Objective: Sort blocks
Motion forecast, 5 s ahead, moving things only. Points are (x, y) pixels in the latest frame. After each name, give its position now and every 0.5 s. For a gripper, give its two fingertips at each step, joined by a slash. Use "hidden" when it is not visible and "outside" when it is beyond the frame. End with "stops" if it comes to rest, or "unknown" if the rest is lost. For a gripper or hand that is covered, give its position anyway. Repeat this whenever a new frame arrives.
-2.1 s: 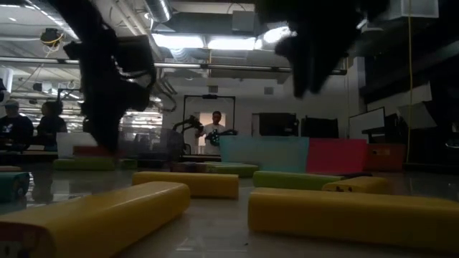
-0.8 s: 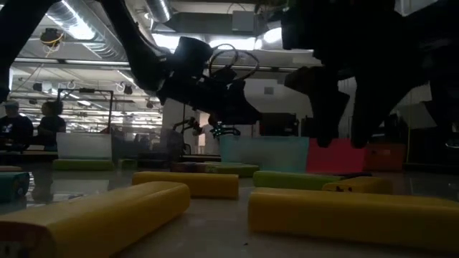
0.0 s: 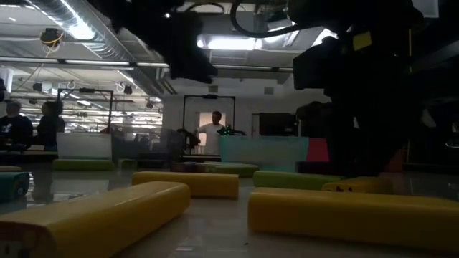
dark purple block: (331, 169) (248, 113) (195, 79) (174, 68) hidden hidden hidden hidden hidden hidden hidden
robot's left gripper: (210, 82)/(213, 75) (122, 117)/(126, 110) (93, 132)/(93, 128) (105, 127)/(105, 121) (108, 127)/(107, 122) (148, 119)/(145, 121) (157, 143)/(153, 148) (161, 170)/(155, 175) (175, 161)/(175, 162) (176, 159)/(174, 161) (177, 157)/(175, 161)
robot's right gripper: (354, 190)/(336, 185) (273, 125)/(267, 123) (188, 66)/(189, 66) (170, 81)/(173, 82) (161, 103)/(164, 104) (200, 79)/(202, 80) (246, 58)/(247, 60) (255, 48)/(254, 51) (290, 43)/(284, 47) (314, 51)/(306, 55) (322, 65)/(314, 69)

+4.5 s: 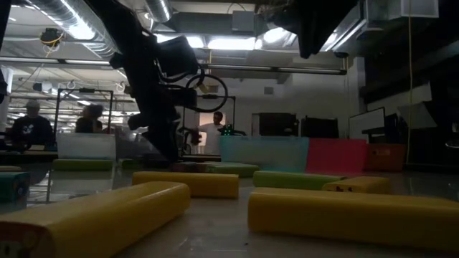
dark purple block: (153, 163) (153, 163) (153, 163) (151, 164) (150, 164) (164, 135) (176, 113) hidden hidden hidden hidden
green block: (131, 164) (130, 164) (128, 164) (118, 164) (107, 163) stops
robot's left gripper: (176, 159)/(174, 161) (177, 157)/(175, 161) (168, 165)/(166, 167) (162, 168)/(160, 170) (161, 169)/(160, 170) (186, 142)/(185, 142) (168, 108)/(170, 109) (153, 118)/(155, 121) (155, 116)/(157, 118) (161, 119)/(166, 117) (171, 114)/(176, 112)
robot's right gripper: (314, 51)/(306, 55) (322, 65)/(314, 69) (369, 128)/(364, 131) (410, 137)/(402, 140) (414, 137)/(406, 139) (409, 120)/(400, 124) (415, 113)/(406, 118) (419, 110)/(409, 122) outside outside outside

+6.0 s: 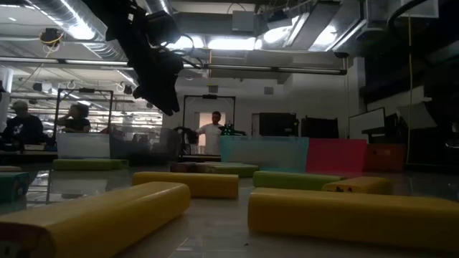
yellow block: hidden hidden (388, 116) (392, 102) (397, 105) (392, 123) (388, 138) (386, 139) (385, 139) hidden hidden
robot's left gripper: (171, 114)/(177, 112) (171, 114)/(177, 112) (173, 114)/(179, 110) (181, 107)/(184, 101) (188, 101)/(191, 93) (187, 97)/(191, 88) (180, 98)/(188, 87) (177, 97)/(185, 87) (178, 98)/(188, 89) (173, 120)/(183, 113) (169, 160)/(183, 155)
robot's right gripper: outside outside (378, 124)/(390, 134) (387, 94)/(396, 100) (394, 101)/(404, 103) (382, 118)/(393, 119) (383, 134)/(396, 135) (381, 136)/(394, 137) (381, 136)/(394, 137) (375, 138)/(399, 139) (372, 142)/(399, 145)

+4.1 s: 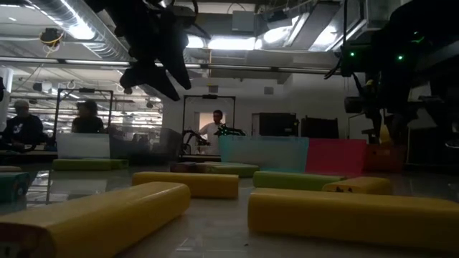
dark purple block: (188, 168) (188, 168) (188, 168) (184, 168) (158, 168) (147, 168) stops
teal bin: (264, 154) (264, 154) (264, 154) (263, 154) (256, 154) stops
orange bin: (384, 157) (384, 156) (384, 156) (389, 153) (392, 157) (394, 158) (394, 158) (393, 158) (387, 158) stops
robot's left gripper: (178, 100)/(188, 90) (171, 126)/(182, 119) (176, 165)/(191, 160) (186, 177)/(202, 171) (147, 170)/(165, 166) (134, 167)/(152, 164) (137, 166)/(155, 163) (138, 166)/(156, 163) (138, 165)/(157, 162) (140, 162)/(161, 159) (133, 170)/(154, 167)
robot's right gripper: (381, 136)/(394, 137) (374, 138)/(400, 140) (372, 144)/(399, 146) (367, 146)/(392, 150) (366, 144)/(388, 149) (368, 136)/(389, 135) (397, 138)/(417, 131) (387, 151)/(408, 146) (363, 140)/(381, 136) (357, 133)/(374, 132) (328, 95)/(340, 104)

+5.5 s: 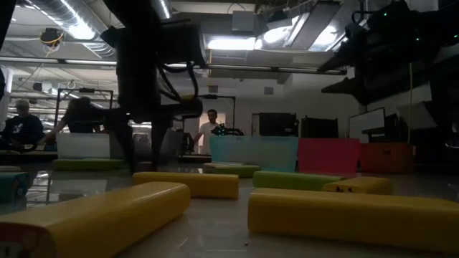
dark purple block: (146, 168) (189, 105) hidden hidden hidden hidden hidden hidden hidden hidden hidden
green block: (83, 165) (83, 165) (83, 165) (83, 165) (83, 165) (83, 165) (83, 165) (83, 165) (83, 165) (86, 165) (102, 158)
robot's left gripper: (140, 174)/(153, 173) (187, 110)/(195, 105) (155, 93)/(162, 91) (146, 106)/(155, 106) (165, 105)/(171, 103) (174, 100)/(179, 95) (183, 94)/(188, 89) (141, 113)/(142, 108) (87, 147)/(84, 143) (83, 173)/(79, 172) (102, 160)/(100, 157)
robot's right gripper: (320, 69)/(323, 88) (312, 37)/(308, 61) (286, 73)/(287, 92) (278, 76)/(286, 97) (273, 56)/(285, 71) (285, 72)/(293, 84) (301, 100)/(309, 107) (287, 92)/(292, 102) (287, 99)/(295, 115) (260, 73)/(271, 93) (250, 57)/(260, 76)

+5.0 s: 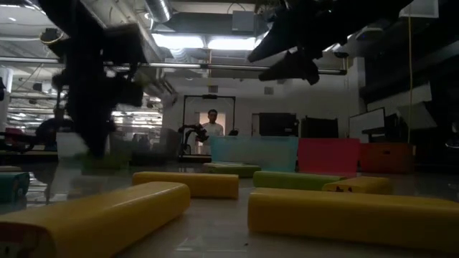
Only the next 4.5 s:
green block: (102, 158) (189, 46) (186, 19) (187, 12) (189, 10) (191, 9) (202, 24) (212, 40) (277, 97) (311, 128)
robot's left gripper: (102, 160)/(100, 157) (191, 53)/(187, 42) (187, 24)/(182, 9) (187, 20)/(182, 5) (191, 14)/outside (194, 17)/(190, 1) (193, 17)/outside (205, 38)/(197, 10) (194, 73)/(190, 49) (173, 97)/(165, 75)
robot's right gripper: (250, 57)/(260, 76) (240, 14)/(240, 32) outside/(209, 1) outside/(199, 1) outside/(195, 11) outside/(192, 8) outside/(195, 2) (213, 21)/(211, 26) (299, 96)/(299, 96) (317, 119)/(318, 118)

